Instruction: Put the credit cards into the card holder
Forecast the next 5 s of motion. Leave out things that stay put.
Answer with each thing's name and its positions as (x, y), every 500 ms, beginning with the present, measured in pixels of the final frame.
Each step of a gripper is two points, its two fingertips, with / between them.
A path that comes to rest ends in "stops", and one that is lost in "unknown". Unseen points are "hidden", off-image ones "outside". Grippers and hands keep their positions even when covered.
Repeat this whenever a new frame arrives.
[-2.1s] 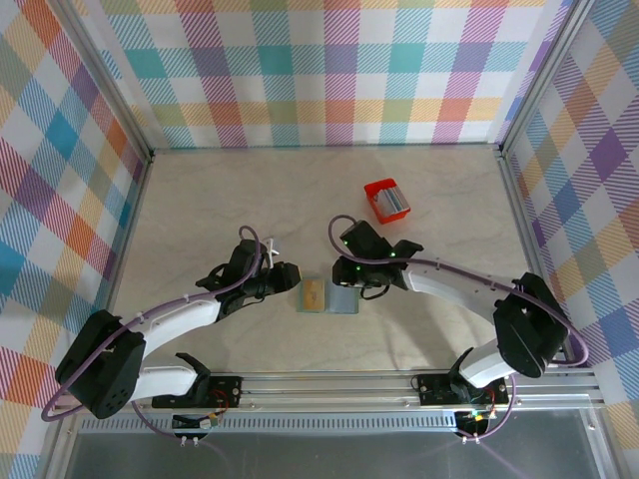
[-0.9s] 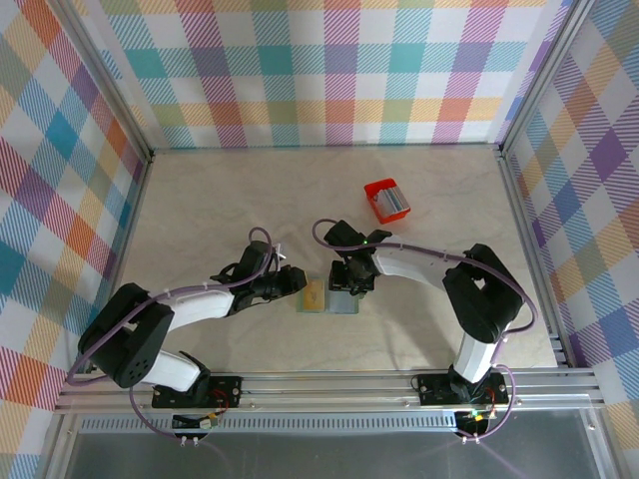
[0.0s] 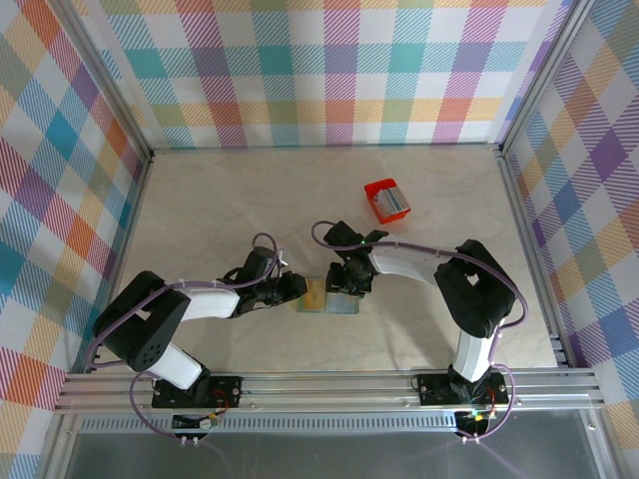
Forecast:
robot's right gripper: (334, 292)/(348, 293) (329, 288)/(343, 290) (338, 288)/(352, 288) (334, 291)/(348, 292) (329, 289)/(342, 290) (326, 287)/(339, 289) (336, 284)/(350, 285) (337, 292)/(351, 292) (329, 291)/(344, 291) (330, 289)/(343, 289) (314, 285)/(327, 286)

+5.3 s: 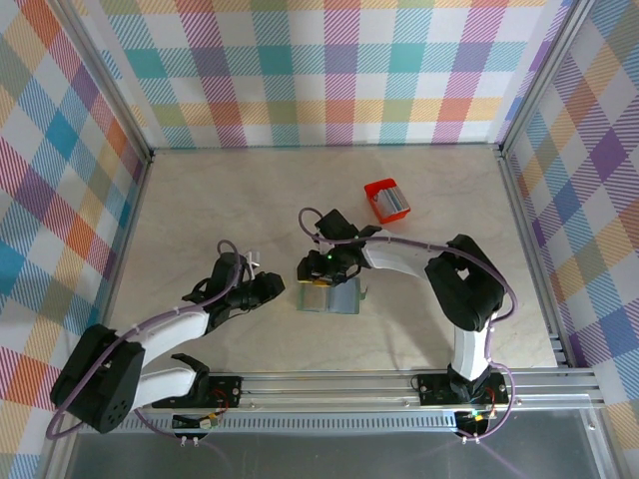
red bin of cards: (387, 201) (387, 201) (387, 201) (387, 201) (387, 201) (389, 200) (391, 199) (393, 198) (393, 198) (396, 197) (402, 194)
silver credit card: (382, 204) (382, 204) (382, 204) (382, 204) (384, 204) (385, 203) (387, 202) (388, 201) (389, 200) (391, 199) (394, 196)
robot's left gripper: (278, 286)/(283, 283) (293, 271)/(300, 269) (308, 255)/(319, 251) (306, 253)/(317, 245) (305, 252)/(316, 245) (306, 253)/(316, 246) (305, 254)/(315, 247) (304, 258)/(314, 252) stops
robot's right gripper: (302, 280)/(314, 281) (375, 214)/(388, 218) (395, 196)/(410, 197) (381, 201)/(399, 195) (385, 205)/(404, 196) (388, 202)/(404, 192) (393, 195)/(399, 191) (394, 186)/(399, 183) (392, 194)/(410, 183) (394, 200)/(413, 189) (400, 192)/(408, 188)

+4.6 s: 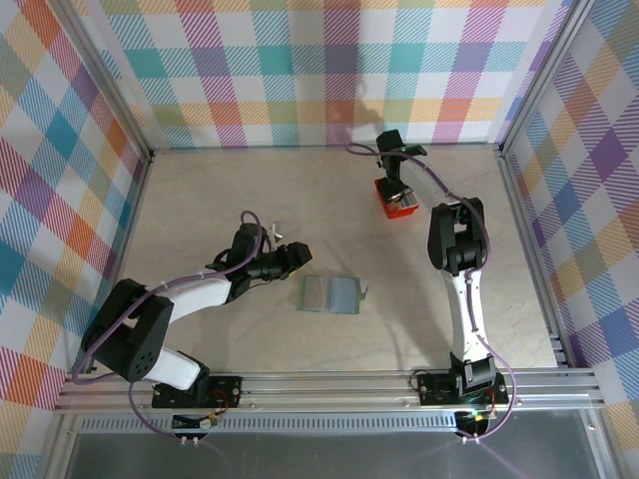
red bin of cards: (396, 197) (402, 194) (404, 193) (408, 191) stops
silver credit card: (391, 199) (394, 196) (394, 194) (393, 192) (392, 185) (382, 187) (378, 210) (366, 202) (352, 207) (349, 212) (347, 217)
robot's left gripper: (302, 261)/(312, 254) (302, 261)/(312, 254) (302, 260)/(312, 254) (300, 264)/(310, 257) (296, 262)/(305, 256) (297, 241)/(304, 235) (307, 230)/(311, 223) (318, 216)/(321, 209) (334, 216)/(336, 210) (338, 217)/(338, 217) (337, 221)/(338, 219)
robot's right gripper: (395, 197)/(413, 186) (401, 191)/(407, 188) (404, 187)/(405, 187) (400, 184)/(400, 184) (395, 180)/(395, 180) (392, 188)/(392, 188) (389, 214)/(389, 214) (379, 204)/(379, 204) (362, 209)/(362, 209) (356, 211)/(357, 214) (355, 221)/(355, 221)

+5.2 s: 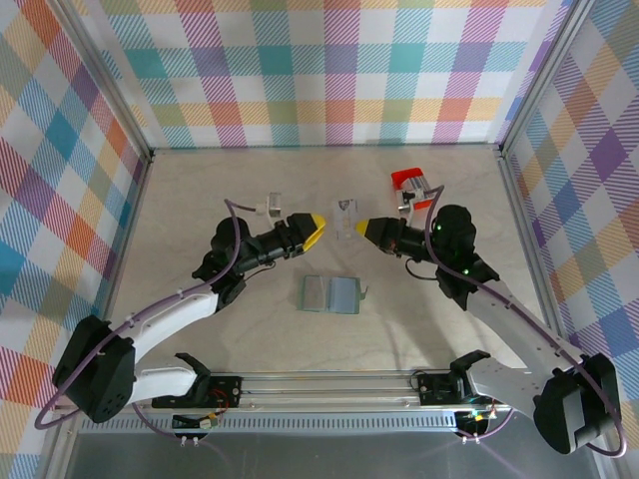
silver credit card: (345, 220) (340, 256) (335, 280) (334, 285) (334, 284) (335, 283) (335, 281) (335, 276) (333, 274) (332, 277) (332, 280)
robot's left gripper: (321, 227)/(324, 220) (296, 263)/(305, 255) (291, 275)/(302, 267) (291, 281)/(300, 275) (296, 292)/(306, 287) (301, 294)/(311, 289) stops
robot's right gripper: (358, 226)/(358, 226) (349, 273)/(349, 273) (343, 288)/(343, 288) (344, 290)/(344, 290) (344, 292)/(344, 292) (345, 288)/(345, 288) (343, 286)/(343, 286) (342, 279)/(342, 279) (340, 280)/(340, 280) stops

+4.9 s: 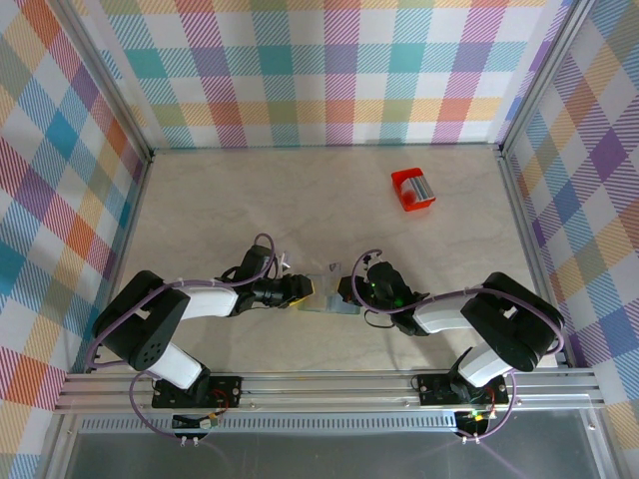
silver credit card: (332, 279) (331, 284) (330, 288) (329, 292) (326, 293) (322, 294) (318, 295) stops
robot's right gripper: (340, 283)/(340, 283) (339, 289)/(339, 289) (338, 296)/(338, 296) (337, 298)/(337, 298) (335, 299)/(335, 299) (331, 299)/(331, 299) (325, 299)/(325, 299) (322, 301)/(325, 302) (330, 299)/(338, 301) (332, 292)/(339, 293) (338, 294)/(351, 294)

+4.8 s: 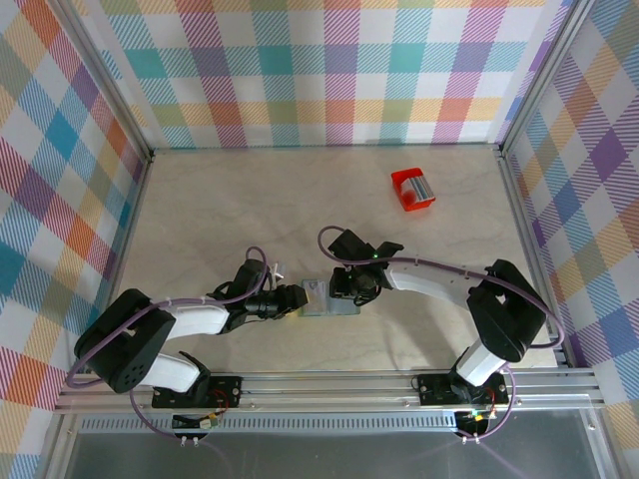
robot's right gripper: (338, 292)/(349, 293) (339, 291)/(354, 291) (339, 293)/(355, 294) (336, 291)/(351, 293) (329, 290)/(342, 292) (321, 293)/(333, 295) (318, 290)/(329, 292) (335, 286)/(352, 287) (337, 291)/(355, 291) (335, 292)/(353, 293) (331, 292)/(348, 293)

